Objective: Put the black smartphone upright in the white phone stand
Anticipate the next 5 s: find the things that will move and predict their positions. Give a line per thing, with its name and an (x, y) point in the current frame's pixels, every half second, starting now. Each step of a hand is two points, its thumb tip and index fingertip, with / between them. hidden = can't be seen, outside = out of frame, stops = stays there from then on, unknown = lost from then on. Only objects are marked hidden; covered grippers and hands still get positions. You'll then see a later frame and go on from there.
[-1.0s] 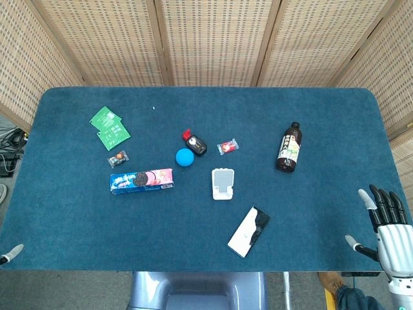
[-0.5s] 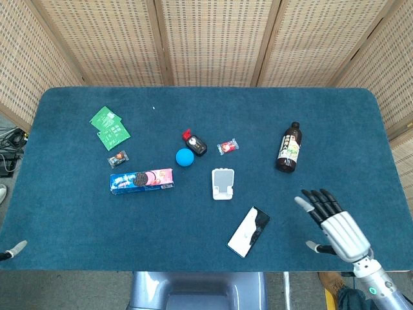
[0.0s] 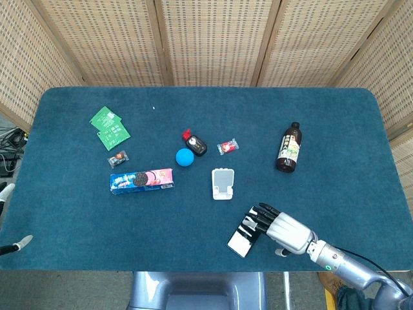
black smartphone: (248, 232) (248, 232) (249, 232) (253, 229) (253, 208) (241, 178) (233, 175) (233, 176) (228, 179) (225, 171) (224, 172)
left robot hand: (32, 236)/(14, 184) (34, 236)/(16, 184) (35, 236)/(18, 183) (35, 236)/(19, 183) (36, 235)/(20, 183) (36, 232)/(21, 181) (36, 229)/(20, 179) (37, 229)/(21, 179) (36, 229)/(21, 179) stops
right robot hand: (277, 252)/(243, 222) (263, 244)/(233, 232) (259, 241)/(229, 232) (260, 237)/(233, 227) (260, 216)/(233, 204) (253, 184)/(223, 175) (247, 176)/(215, 171) (247, 177)/(215, 170) (243, 178)/(212, 183) (247, 174)/(207, 183) (279, 182)/(239, 171)

